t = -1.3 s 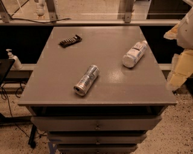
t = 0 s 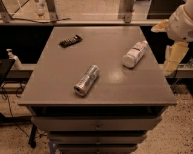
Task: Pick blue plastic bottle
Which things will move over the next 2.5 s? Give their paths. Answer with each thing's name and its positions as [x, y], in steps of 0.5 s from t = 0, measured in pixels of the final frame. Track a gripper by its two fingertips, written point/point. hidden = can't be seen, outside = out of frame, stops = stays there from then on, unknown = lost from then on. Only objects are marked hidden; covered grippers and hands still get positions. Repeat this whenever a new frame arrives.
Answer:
robot gripper: [151, 30]/[166, 75] [143, 32]/[162, 71] [134, 33]/[159, 67] [127, 36]/[156, 65] [123, 45]/[148, 66] [128, 51]/[144, 63]

